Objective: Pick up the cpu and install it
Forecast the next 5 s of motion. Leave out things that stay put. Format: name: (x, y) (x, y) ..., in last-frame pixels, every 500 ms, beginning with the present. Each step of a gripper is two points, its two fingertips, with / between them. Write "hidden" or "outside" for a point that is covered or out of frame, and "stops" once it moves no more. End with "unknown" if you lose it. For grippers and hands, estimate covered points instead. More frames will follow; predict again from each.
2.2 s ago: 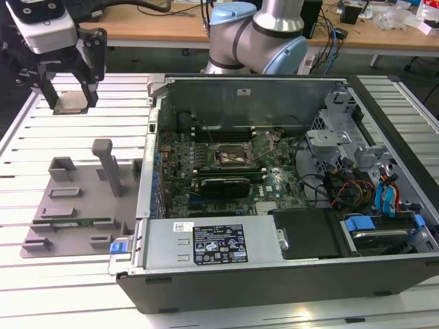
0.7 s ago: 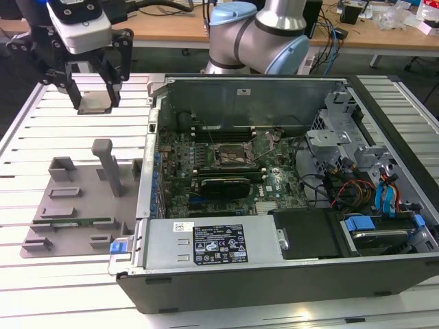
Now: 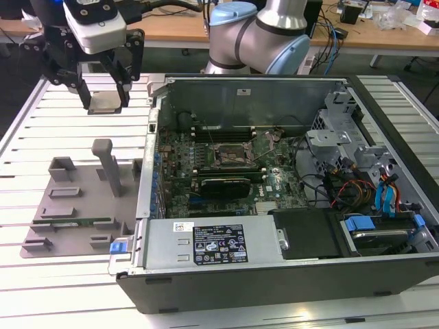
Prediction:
square silver CPU chip: (106, 102) (115, 102) (125, 102) (136, 102) (147, 102) (157, 102) (161, 102) (168, 102) (177, 102) (185, 102) (194, 103)
gripper: (132, 118)/(103, 121) (139, 118)/(110, 120) (152, 118)/(123, 120) (162, 118)/(133, 120) (171, 118)/(142, 120) (177, 118)/(149, 120) (181, 118)/(153, 120) (190, 117)/(162, 120) (196, 117)/(169, 119) (201, 117)/(174, 119) (208, 117)/(181, 119)

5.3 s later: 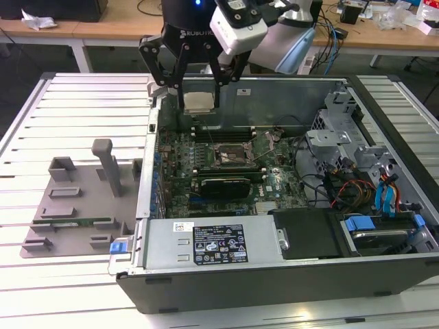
square silver CPU chip: (199, 103) (209, 104) (218, 105) (228, 106) (232, 108) (235, 110) (238, 112) (242, 114) (244, 115) (246, 115) (247, 115)
gripper: (214, 117)/(186, 119) (221, 117)/(193, 119) (229, 117)/(202, 119) (240, 118)/(213, 120) (244, 120)/(217, 122) (246, 122)/(220, 124) (248, 123)/(222, 125) (250, 126)/(225, 128) (254, 124)/(230, 126) (255, 124)/(232, 126) (256, 122)/(233, 124)

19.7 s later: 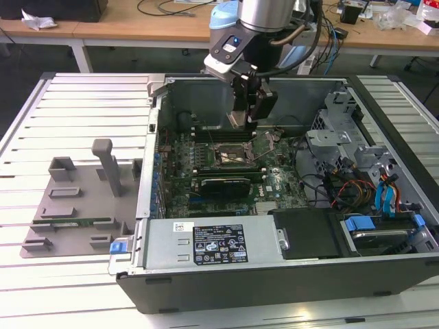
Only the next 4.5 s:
square silver CPU chip: (241, 119) (240, 120) (240, 121) (240, 122) (239, 123) (239, 124) (238, 126) (238, 127) (237, 129) (237, 131)
gripper: (246, 135)/(238, 120) (245, 135)/(239, 120) (245, 136)/(239, 121) (245, 138)/(239, 123) (245, 139)/(239, 124) (244, 140)/(238, 125) (244, 141)/(238, 126) (244, 143)/(238, 127) (244, 144)/(238, 129) (243, 146)/(238, 131)

